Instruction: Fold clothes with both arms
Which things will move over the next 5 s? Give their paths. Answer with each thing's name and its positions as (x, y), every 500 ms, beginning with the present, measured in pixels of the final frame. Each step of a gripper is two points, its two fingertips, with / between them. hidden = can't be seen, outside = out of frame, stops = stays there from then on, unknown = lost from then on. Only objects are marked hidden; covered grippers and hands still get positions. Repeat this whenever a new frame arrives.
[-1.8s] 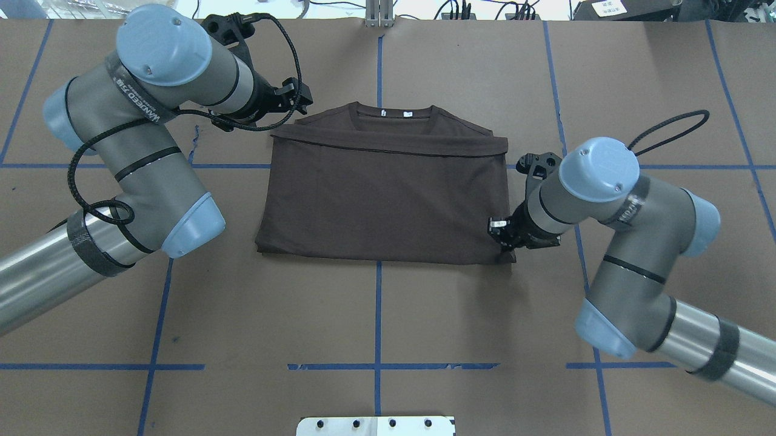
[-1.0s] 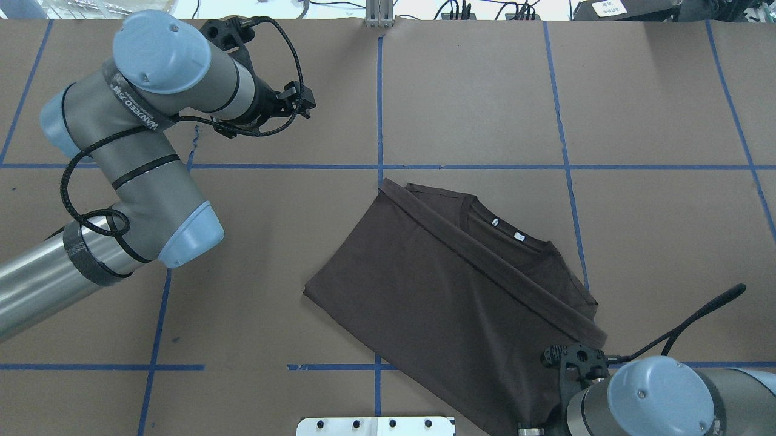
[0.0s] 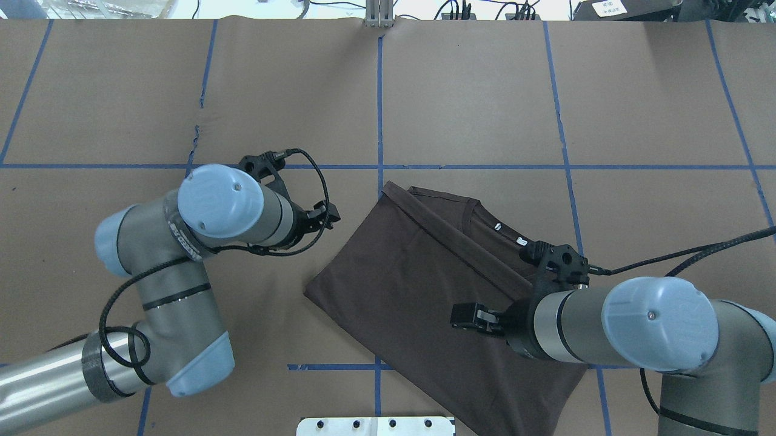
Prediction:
dark brown T-shirt: (463, 306) (463, 306) (463, 306) (457, 304) (441, 289) (418, 259) (395, 230) (377, 205) (372, 199) stops
robot's left gripper: (287, 241)/(329, 222) (303, 297)/(342, 278) (308, 305)/(338, 291) (317, 289)/(318, 289) (297, 233)/(298, 233) (292, 151)/(293, 150) (325, 113)/(326, 113) (322, 98)/(322, 98) (307, 90)/(312, 88) (275, 79)/(312, 69) (237, 95)/(283, 88)
robot's right gripper: (458, 326)/(507, 341) (447, 295)/(496, 313) (446, 294)/(495, 312) (447, 294)/(496, 312) (449, 295)/(497, 313) (447, 293)/(496, 310) (445, 279)/(493, 296) (440, 265)/(488, 282) (440, 264)/(488, 281) (432, 266)/(482, 275) (409, 268)/(458, 269)

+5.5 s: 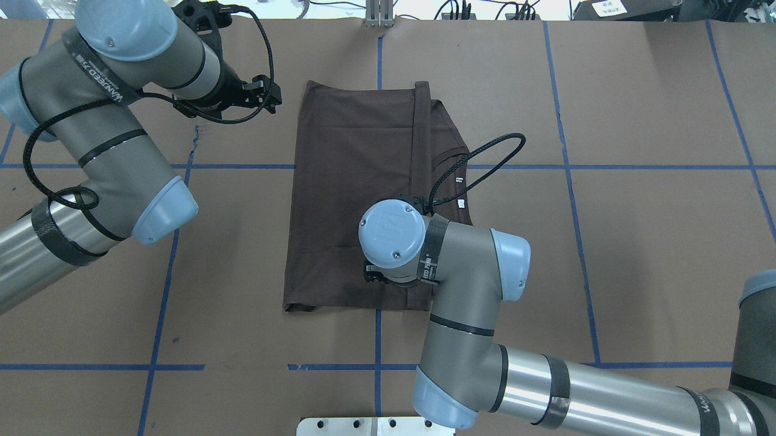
robot's left gripper: (223, 116)/(271, 109) (228, 125)/(276, 119) (228, 126)/(277, 120) (232, 127)/(280, 121) (237, 128)/(285, 121) stops
robot's right gripper: (389, 279)/(435, 277) (405, 291)/(450, 285) (414, 292)/(458, 285) (428, 286)/(473, 277) (460, 284)/(505, 274) (453, 271)/(499, 259) (405, 273)/(450, 260) (409, 286)/(453, 273) (419, 289)/(463, 276) (426, 287)/(469, 274) (438, 279)/(482, 267)

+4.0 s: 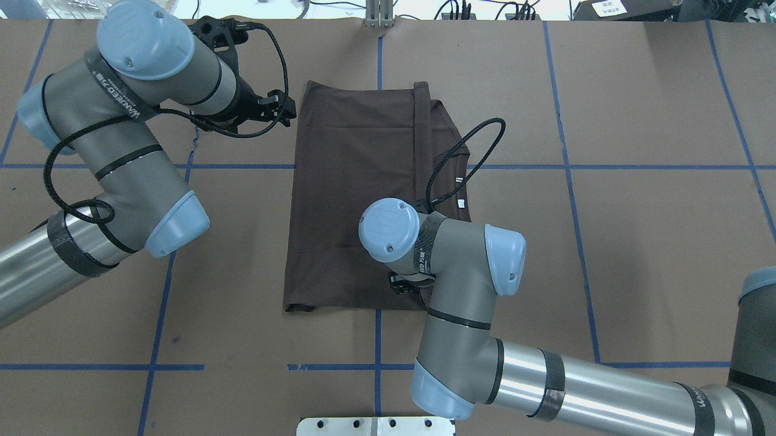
robot's left gripper: (238, 129)/(286, 122) (239, 129)/(287, 122) (241, 129)/(289, 123) (242, 129)/(290, 123) (252, 185)/(298, 174) (272, 292)/(314, 271) (282, 310)/(317, 290) (276, 306)/(310, 287) (283, 306)/(315, 287) (293, 300)/(312, 289) (302, 295)/(304, 294)
robot's right gripper: (420, 289)/(463, 276) (426, 287)/(469, 274) (439, 279)/(483, 267) (474, 273)/(519, 260) (458, 258)/(507, 247) (442, 245)/(496, 236) (439, 237)/(492, 230) (440, 234)/(494, 227) (443, 230)/(497, 224) stops

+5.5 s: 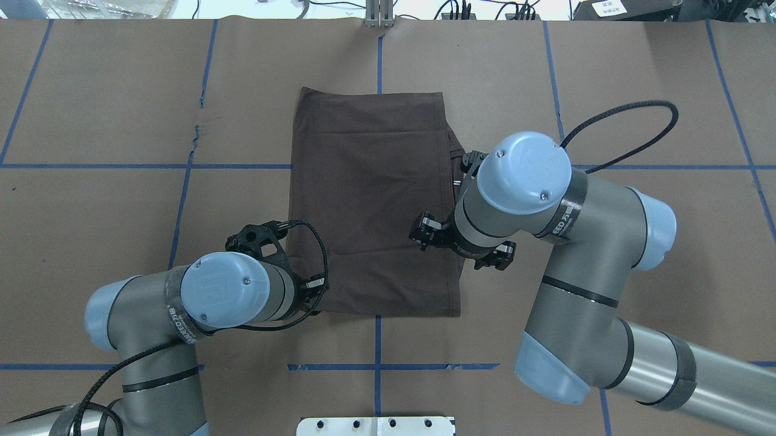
dark brown T-shirt: (376, 203) (376, 203) (376, 203) (376, 203) (376, 203) (376, 203) (376, 203) (378, 203) (378, 203) (376, 210) (369, 237)
robot's left gripper: (304, 296)/(305, 295) (304, 296)/(306, 296) (304, 296)/(306, 295) (304, 295)/(306, 295) (303, 292)/(305, 291) (303, 291)/(304, 290) (303, 291)/(304, 290) (303, 290)/(304, 289) (302, 288)/(304, 288) (303, 290)/(304, 290) (301, 338)/(303, 337)
robot's right gripper: (425, 247)/(474, 263) (423, 257)/(466, 277) (429, 258)/(471, 277) (434, 260)/(475, 278) (432, 264)/(474, 281) (430, 267)/(472, 284) (434, 270)/(464, 282) (440, 273)/(454, 279) (441, 273)/(443, 274) (433, 267)/(435, 267) (440, 282)/(442, 283)

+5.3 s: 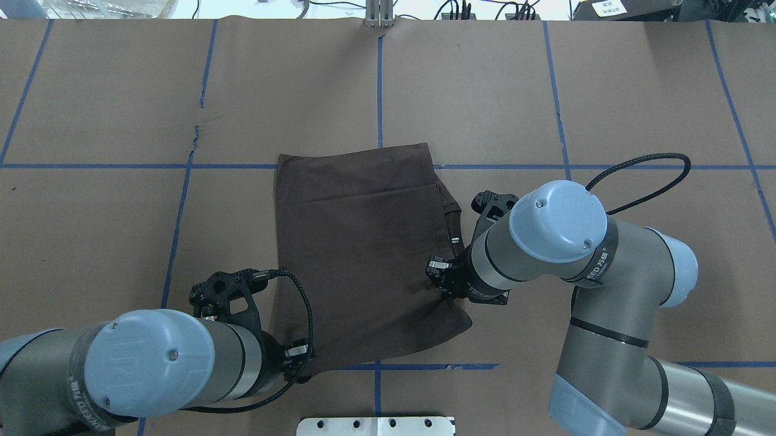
dark brown T-shirt: (364, 258) (364, 236) (367, 219) (368, 212) stops
robot's left gripper: (290, 360)/(292, 359) (284, 317)/(285, 316) (284, 233)/(286, 233) (287, 206)/(289, 205) (278, 148)/(295, 138) (241, 98)/(282, 78) (239, 108)/(281, 88) (262, 145)/(302, 120) (310, 198)/(342, 168) (332, 207)/(361, 176) (345, 205)/(374, 174)
robot's right gripper: (445, 293)/(447, 293) (432, 257)/(434, 258) (430, 214)/(431, 215) (413, 192)/(414, 193) (404, 142)/(418, 150) (393, 90)/(432, 110) (373, 120)/(415, 137) (375, 137)/(421, 143) (405, 97)/(453, 101) (430, 70)/(478, 76) (437, 69)/(486, 75)

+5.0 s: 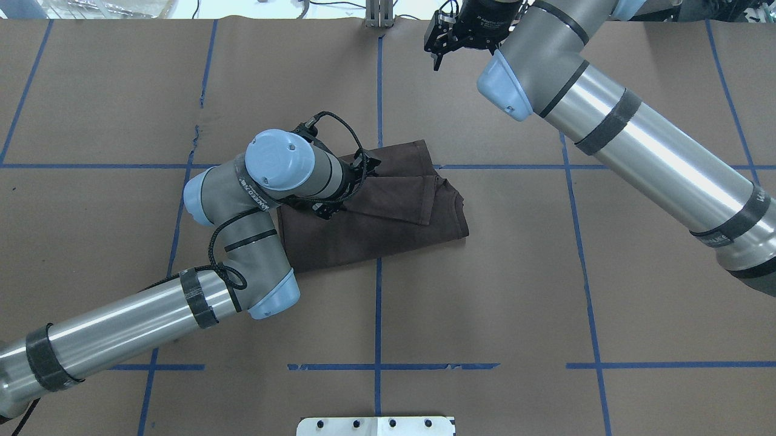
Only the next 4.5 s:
robot's left gripper: (344, 205)/(373, 174) (354, 200)/(383, 170) (361, 193)/(389, 163) (365, 183)/(393, 152) (369, 192)/(397, 160) (383, 214)/(410, 181) (391, 214)/(418, 181) (392, 213)/(419, 180) (391, 203)/(417, 171) (388, 190)/(414, 157)
robot's right gripper: (437, 69)/(486, 75) (441, 71)/(490, 77) (446, 71)/(494, 77) (448, 70)/(496, 77) (448, 70)/(497, 77) (449, 71)/(498, 77) (451, 72)/(500, 78) (455, 75)/(503, 81) (458, 78)/(506, 84) (460, 80)/(509, 86)

